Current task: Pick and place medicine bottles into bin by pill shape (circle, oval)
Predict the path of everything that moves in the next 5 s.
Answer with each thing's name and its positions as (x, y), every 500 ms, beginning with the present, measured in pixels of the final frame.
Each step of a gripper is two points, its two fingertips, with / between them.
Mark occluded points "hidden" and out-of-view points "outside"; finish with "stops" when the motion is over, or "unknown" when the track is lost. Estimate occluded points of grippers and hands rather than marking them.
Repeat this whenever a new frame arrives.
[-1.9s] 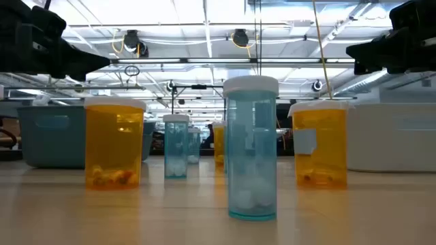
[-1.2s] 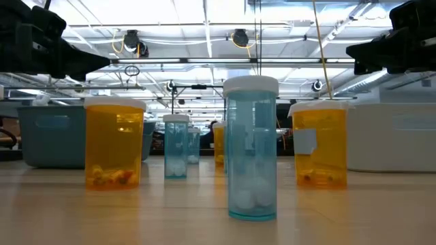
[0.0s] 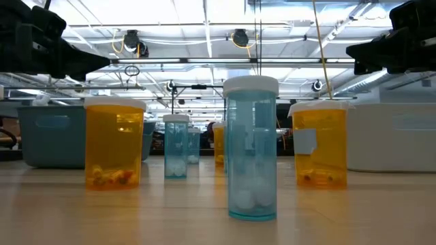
robot's left gripper: (110, 63)/(109, 62) (110, 63)/(109, 62) (110, 63)/(109, 62) (110, 63)/(109, 62) (110, 63)/(109, 62) (110, 63)/(109, 62) (110, 63)/(109, 62) (110, 63)/(109, 62) (108, 45)/(107, 44) outside outside
robot's right gripper: (349, 63)/(349, 63) (349, 63)/(349, 63) (349, 63)/(349, 63) (349, 63)/(349, 63) (348, 63)/(348, 63) (345, 35)/(345, 35) (322, 4)/(322, 4) outside outside (296, 8)/(296, 8) (289, 37)/(289, 37)

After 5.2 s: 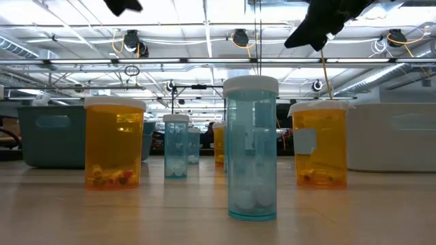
blue pill bottle with white cap: hidden hidden hidden hidden hidden hidden hidden (300, 81) (315, 77) (318, 76) (314, 68)
robot's left gripper: (143, 13)/(142, 12) (155, 35)/(155, 34) (158, 39)/(157, 38) (158, 39)/(157, 38) (158, 38)/(158, 37) (160, 36)/(159, 35) (160, 36)/(159, 35) (160, 36)/(160, 35) stops
robot's right gripper: (285, 47)/(285, 47) (270, 68)/(270, 70) (255, 104)/(255, 107) (258, 130)/(257, 131) (261, 137)/(260, 138) (263, 143)/(262, 144) (268, 122)/(267, 123) (295, 82)/(294, 85) (317, 72)/(315, 76) stops

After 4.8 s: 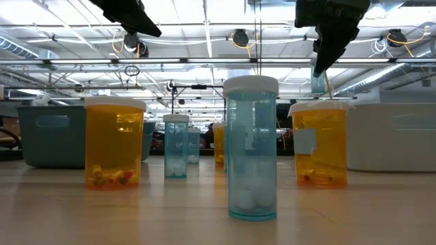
blue pill bottle with white cap: (318, 76) (309, 56) (276, 36) (236, 20) (221, 16) (220, 13) (217, 7) hidden hidden hidden hidden
robot's left gripper: (161, 35)/(160, 34) (171, 30)/(170, 28) (202, 34)/(200, 28) (215, 38)/(214, 26) (219, 36)/(221, 26) (221, 32)/(222, 26) (217, 26)/(218, 22) (216, 6)/(216, 0) outside outside (250, 11)/(254, 0)
robot's right gripper: (317, 72)/(316, 76) (314, 62)/(313, 67) (282, 26)/(281, 33) (230, 14)/(230, 21) (222, 12)/(224, 19) (222, 12)/(224, 19) (225, 6)/(227, 16) outside/(227, 5) outside outside outside

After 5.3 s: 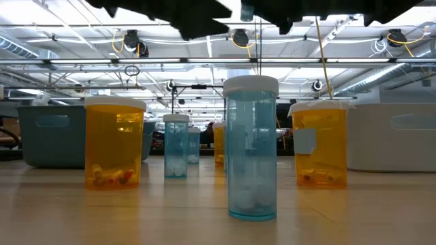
blue pill bottle with white cap: (248, 3) (245, 20) (241, 37) (238, 54) (238, 54) (238, 54) (224, 51) (210, 47) (186, 53) (161, 64) hidden
robot's left gripper: (228, 29)/(230, 15) (187, 21)/(187, 7) (231, 19)/(226, 8) (242, 44)/(236, 33) (242, 49)/(239, 43) (241, 48)/(239, 44) (241, 48)/(239, 44) (224, 51)/(222, 47) (194, 37)/(192, 32) (151, 80)/(149, 78) (124, 115)/(123, 116)
robot's right gripper: (241, 3)/(242, 9) (237, 49)/(238, 53) (232, 59)/(233, 63) (232, 57)/(232, 61) (232, 57)/(232, 61) (232, 58)/(232, 61) (232, 56)/(232, 61) (235, 61)/(235, 71) (239, 71)/(238, 78) stops

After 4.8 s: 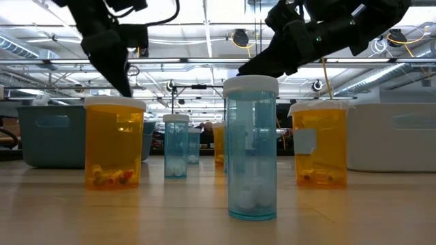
robot's left gripper: (131, 101)/(130, 100) (116, 128)/(116, 129) (112, 135)/(112, 137) (118, 125)/(118, 128) (142, 92)/(144, 90) (167, 73)/(167, 69) (194, 90)/(192, 88) (197, 114)/(194, 113) (198, 126)/(196, 128) (196, 133)/(194, 135) (196, 135)/(194, 136)
robot's right gripper: (240, 72)/(238, 78) (239, 72)/(238, 78) (239, 72)/(238, 78) (239, 72)/(238, 78) (240, 73)/(238, 79) (244, 82)/(242, 86) (265, 59)/(260, 67) (280, 47)/(273, 57) stops

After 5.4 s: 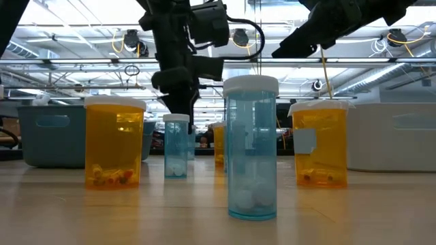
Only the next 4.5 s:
blue pill bottle with white cap: (189, 142) (165, 110) (142, 78) hidden hidden hidden hidden hidden hidden hidden
robot's left gripper: (190, 132)/(188, 132) (171, 98)/(168, 97) (142, 67)/(138, 65) (128, 93)/(124, 92) (125, 123)/(121, 125) (126, 132)/(122, 135) (127, 133)/(124, 136) (128, 131)/(123, 136) (142, 96)/(138, 96) (152, 76)/(150, 73)

